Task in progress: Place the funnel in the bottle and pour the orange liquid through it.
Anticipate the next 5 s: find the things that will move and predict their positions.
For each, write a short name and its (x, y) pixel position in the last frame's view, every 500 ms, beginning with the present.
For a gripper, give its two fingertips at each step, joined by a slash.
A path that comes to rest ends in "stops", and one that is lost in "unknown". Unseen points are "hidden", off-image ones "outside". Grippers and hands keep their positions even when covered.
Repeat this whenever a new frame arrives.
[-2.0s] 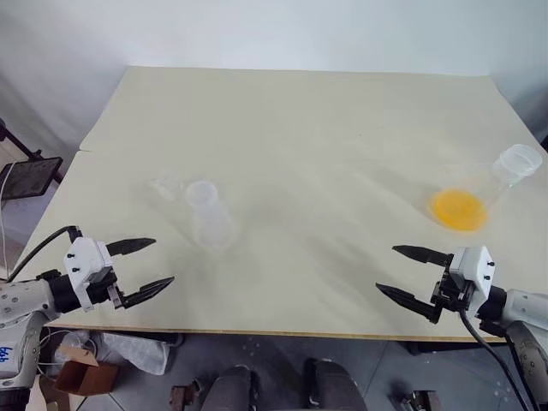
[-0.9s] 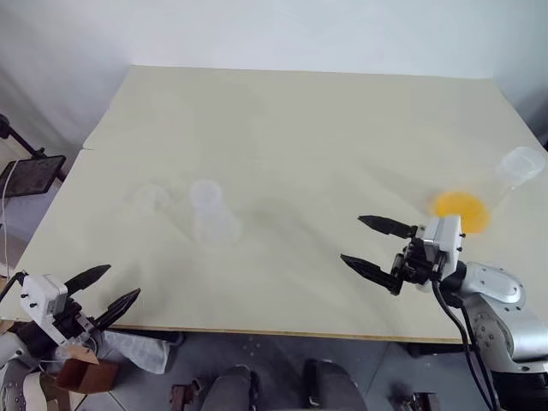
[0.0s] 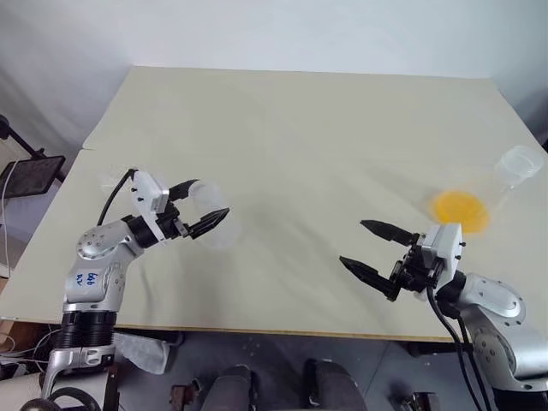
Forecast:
small frosted conical bottle: (212, 216) (222, 212) (298, 208) (313, 213) (309, 215) stops
clear plastic funnel: (120, 184) (131, 186) (145, 191) (154, 195) (143, 196) (137, 193) (137, 189) (143, 193) (146, 192) (149, 190) (151, 188)
left gripper: (200, 180)/(230, 209) (221, 182)/(242, 203) (307, 180)/(320, 207) (323, 185)/(333, 214) (304, 180)/(314, 215) (195, 202)/(218, 229) (74, 246)/(115, 253) (134, 188)/(168, 198) (142, 184)/(165, 190) (151, 179)/(161, 183) (157, 184)/(159, 187)
right gripper: (360, 222)/(339, 257) (372, 232)/(348, 265) (430, 256)/(396, 281) (439, 252)/(400, 275) (427, 235)/(390, 259) (395, 216)/(365, 245) (356, 205)/(334, 243) (355, 212)/(333, 249) (359, 214)/(336, 249) (363, 216)/(339, 249) (369, 219)/(343, 250)

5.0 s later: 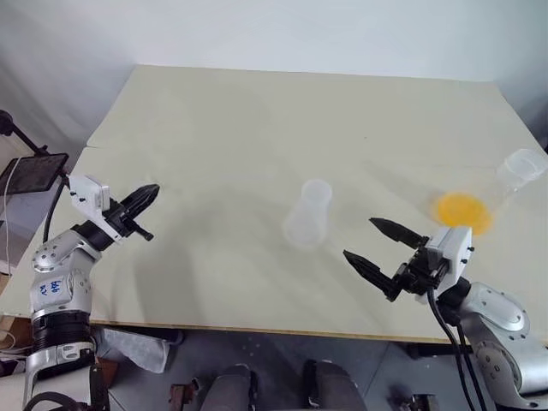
clear plastic funnel: (151, 188) (158, 190) (147, 193) (144, 193) (149, 186) (176, 181) (237, 178) (287, 173) (301, 182) (307, 185) (313, 189)
left gripper: (157, 184)/(159, 187) (164, 203)/(185, 212) (110, 189)/(149, 193) (130, 182)/(161, 186) (149, 182)/(152, 184) (184, 174)/(186, 178) (246, 172)/(247, 177) (296, 170)/(297, 174) (309, 181)/(309, 184) (318, 169)/(319, 181) (328, 155)/(330, 176)
right gripper: (369, 219)/(343, 250) (373, 217)/(347, 248) (371, 214)/(344, 247) (372, 213)/(345, 247) (372, 213)/(346, 246) (386, 218)/(357, 249) (397, 223)/(364, 255) (402, 229)/(366, 261) (401, 229)/(364, 259) stops

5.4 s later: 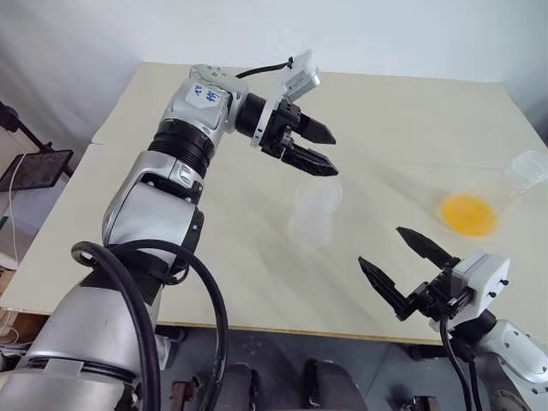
left gripper: (336, 143)/(338, 173) (336, 123)/(343, 152) (282, 114)/(284, 136) (270, 186)/(270, 196) (287, 228)/(286, 232) (311, 233)/(310, 238) (323, 225)/(322, 230) (299, 202)/(297, 214) (258, 181)/(259, 215) (242, 168)/(250, 210) (249, 175)/(258, 216)
right gripper: (396, 228)/(359, 257) (395, 226)/(357, 255) (393, 227)/(356, 255) (411, 223)/(371, 251) (420, 223)/(380, 250) (419, 223)/(379, 249) (419, 222)/(378, 248) (436, 229)/(392, 253) (501, 251)/(447, 266) (546, 248)/(499, 256) (545, 192)/(493, 191)

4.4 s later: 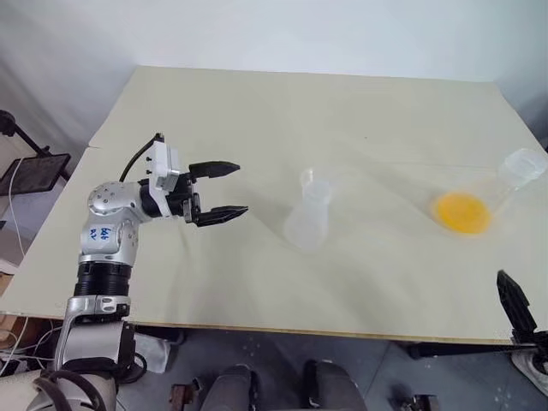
large clear conical flask: (486, 192) (486, 192) (486, 192) (486, 192) (481, 185) (449, 173) (417, 162) (388, 147) (386, 138) (382, 129) (382, 127)
left gripper: (241, 167)/(248, 208) (248, 175)/(258, 216) (251, 176)/(260, 218) (253, 176)/(263, 218) (251, 173)/(262, 214) (251, 172)/(264, 212) (252, 172)/(266, 210) (253, 171)/(267, 209) (254, 170)/(269, 207) stops
right gripper: (546, 261)/(500, 271) (546, 196)/(494, 196) (539, 176)/(490, 173) (545, 159)/(497, 156) (536, 154)/(490, 150) (485, 137)/(444, 146) (434, 120)/(399, 143) (386, 107)/(357, 141) (362, 113)/(342, 154) (340, 120)/(329, 166) (337, 126)/(331, 172)

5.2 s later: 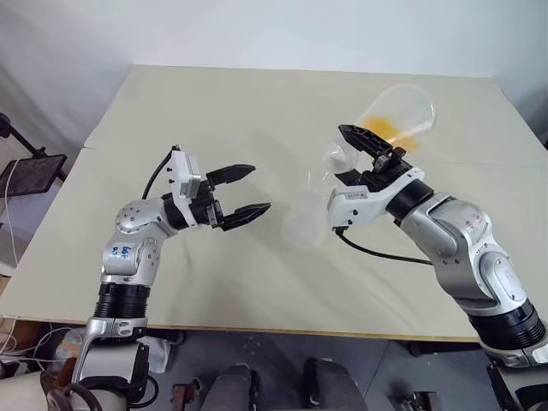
large clear conical flask: (384, 126) (388, 122) (388, 122) (389, 122) (389, 117) (389, 113) (391, 111) (393, 108) (393, 106) stops
left gripper: (256, 168)/(271, 204) (256, 167)/(271, 204) (258, 168)/(273, 204) (258, 168)/(273, 204) (258, 168)/(273, 204) (252, 170)/(264, 210) stops
right gripper: (338, 127)/(333, 172) (337, 129)/(337, 175) (335, 132)/(337, 176) (336, 133)/(338, 176) (334, 132)/(337, 175) (333, 130)/(339, 174) (333, 129)/(340, 172) (334, 126)/(341, 171) stops

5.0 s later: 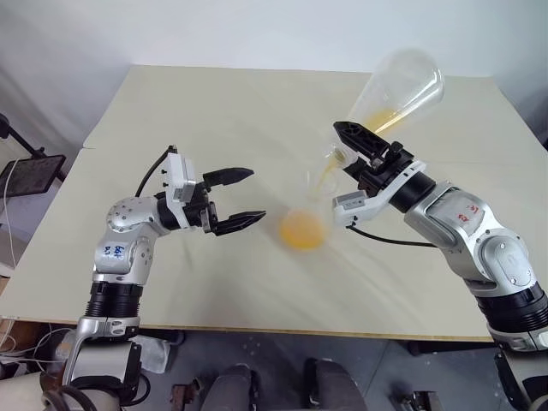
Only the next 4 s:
large clear conical flask: (393, 103) (391, 104) (391, 103) (392, 103) (392, 103) (400, 128) (467, 158) (473, 186) (479, 191)
left gripper: (254, 172)/(266, 212) (255, 172)/(267, 212) (255, 171)/(267, 212) (256, 171)/(268, 211) (255, 169)/(268, 208) (255, 166)/(267, 206) (260, 166)/(271, 207) (263, 164)/(273, 205) (253, 171)/(264, 210)
right gripper: (333, 124)/(342, 168) (331, 128)/(341, 170) (331, 128)/(341, 170) (331, 128)/(342, 170) (331, 128)/(342, 170) (383, 104)/(359, 140) (516, 127)/(468, 126) (528, 148)/(483, 142) (542, 172)/(498, 176)

